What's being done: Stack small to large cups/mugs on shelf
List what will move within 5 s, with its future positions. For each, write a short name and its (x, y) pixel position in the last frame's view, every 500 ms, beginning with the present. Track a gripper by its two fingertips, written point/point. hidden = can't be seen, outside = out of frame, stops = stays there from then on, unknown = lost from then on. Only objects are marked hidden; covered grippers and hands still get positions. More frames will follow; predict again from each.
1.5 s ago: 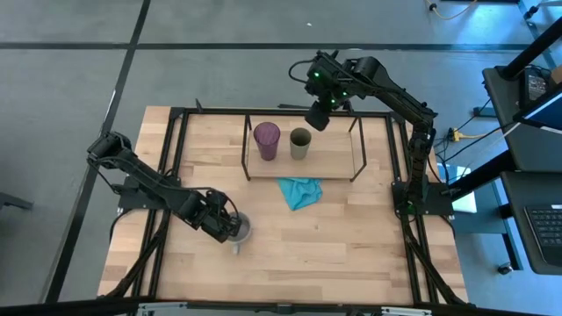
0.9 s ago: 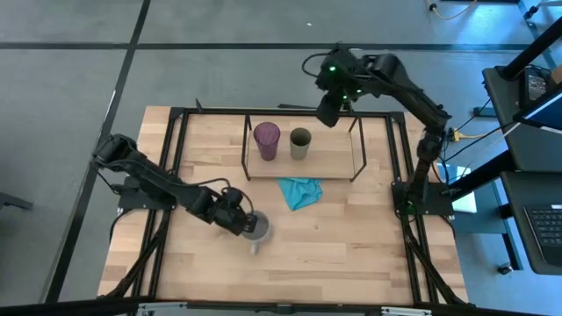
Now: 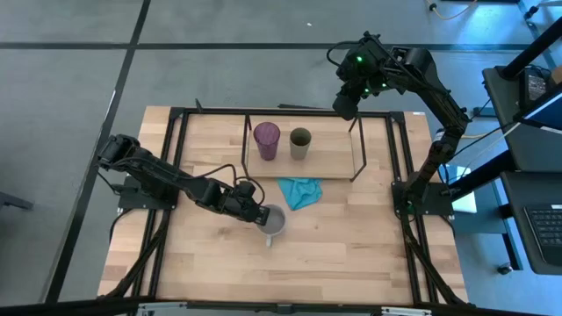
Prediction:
robot's left gripper: (260, 213)/(261, 214) (258, 214)/(260, 214) (260, 214)/(261, 215) (265, 217)/(267, 218) (266, 217)/(268, 218) (262, 218)/(265, 219) (261, 203)/(264, 204) (231, 185)/(234, 187) (203, 184)/(205, 186) (188, 179)/(190, 182) (185, 177)/(187, 179)
robot's right gripper: (337, 95)/(341, 89) (337, 95)/(341, 89) (338, 96)/(342, 90) (337, 96)/(342, 90) (332, 105)/(336, 99) (332, 105)/(336, 99) (331, 108)/(334, 102) (321, 163)/(322, 155) (291, 213)/(296, 208) (282, 227)/(288, 223) (284, 218)/(291, 215)

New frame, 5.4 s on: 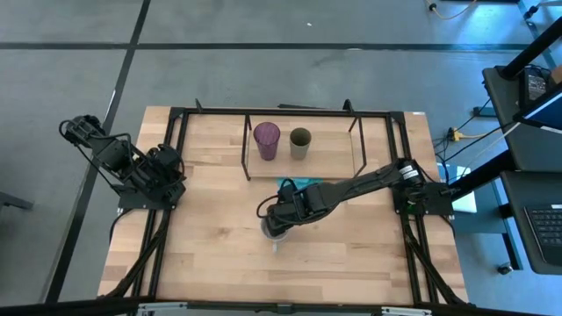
light grey mug: (276, 228) (276, 228) (276, 228) (276, 228) (277, 228) (279, 228) (287, 222) (303, 207) (318, 192) (327, 175) (335, 158)
robot's right gripper: (285, 220)/(291, 217) (285, 224)/(292, 221) (286, 221)/(293, 218) (286, 221)/(292, 218) (288, 220)/(289, 219) (289, 219)/(289, 219) (302, 210)/(302, 210) (308, 201)/(308, 200) (339, 189)/(340, 189) (354, 172)/(354, 171) (348, 151)/(349, 151)

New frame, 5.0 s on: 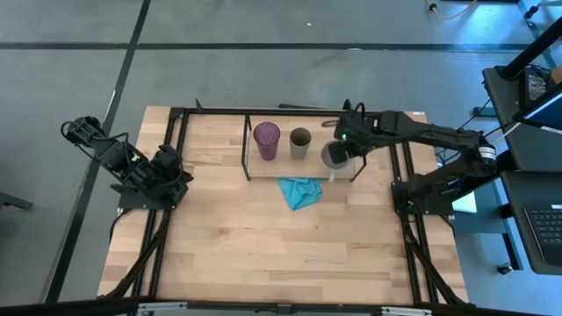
light grey mug: (335, 158) (333, 152) stops
robot's left gripper: (192, 177)/(194, 179) (192, 177)/(194, 179) (192, 177)/(194, 179) (193, 175)/(194, 177) (193, 175)/(195, 177) (193, 175)/(194, 177) (193, 175)/(195, 177) (194, 171)/(195, 173) (214, 168)/(214, 171) (205, 181)/(203, 185) (185, 168)/(183, 172)
robot's right gripper: (348, 151)/(349, 151) (346, 141)/(347, 141) (344, 144)/(344, 144) (344, 143)/(345, 142) (342, 141)/(344, 140) (342, 140)/(345, 139) (341, 114)/(346, 112) (320, 83)/(325, 80) (309, 123)/(307, 115) (279, 186)/(277, 179) (304, 173)/(302, 167)

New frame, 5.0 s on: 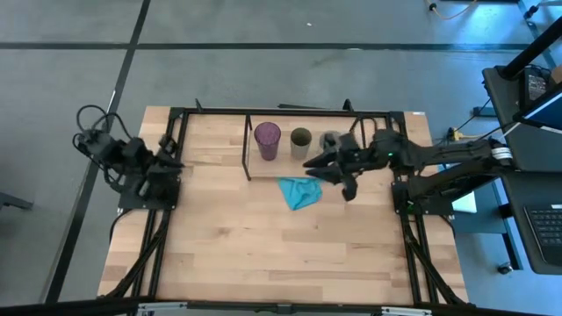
robot's left gripper: (185, 168)/(183, 172) (184, 138)/(184, 141) (184, 139)/(184, 142) (184, 139)/(184, 142) (185, 140)/(185, 144) (186, 141)/(186, 144) (187, 142)/(187, 145) stops
robot's right gripper: (304, 173)/(302, 167) (336, 148)/(335, 143) (357, 151)/(355, 146) (361, 156)/(359, 150) (357, 170)/(355, 165) (355, 171)/(353, 166) (377, 160)/(373, 154) (373, 177)/(368, 171) (378, 172)/(374, 166) (383, 164)/(380, 158) (389, 158)/(385, 152)

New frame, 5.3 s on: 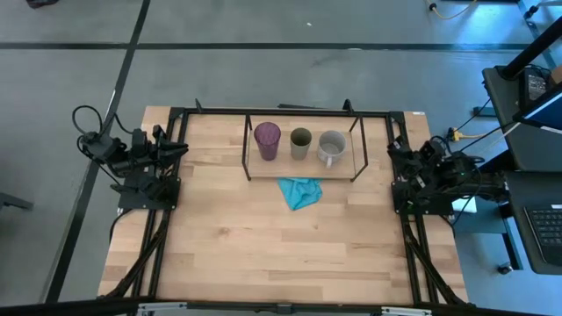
robot's left gripper: (189, 146)/(189, 149) (192, 149)/(192, 152) (206, 167)/(206, 171) (183, 172)/(180, 175) (184, 162)/(182, 166) (209, 173)/(207, 176) (220, 175)/(220, 177) (225, 173)/(225, 176) stops
robot's right gripper: (392, 157)/(388, 151) (398, 155)/(395, 150) (401, 155)/(396, 149) (399, 154)/(395, 148) (400, 153)/(397, 147) (382, 173)/(379, 167) (375, 173)/(372, 166) (358, 188)/(356, 182) (354, 192)/(352, 186) stops

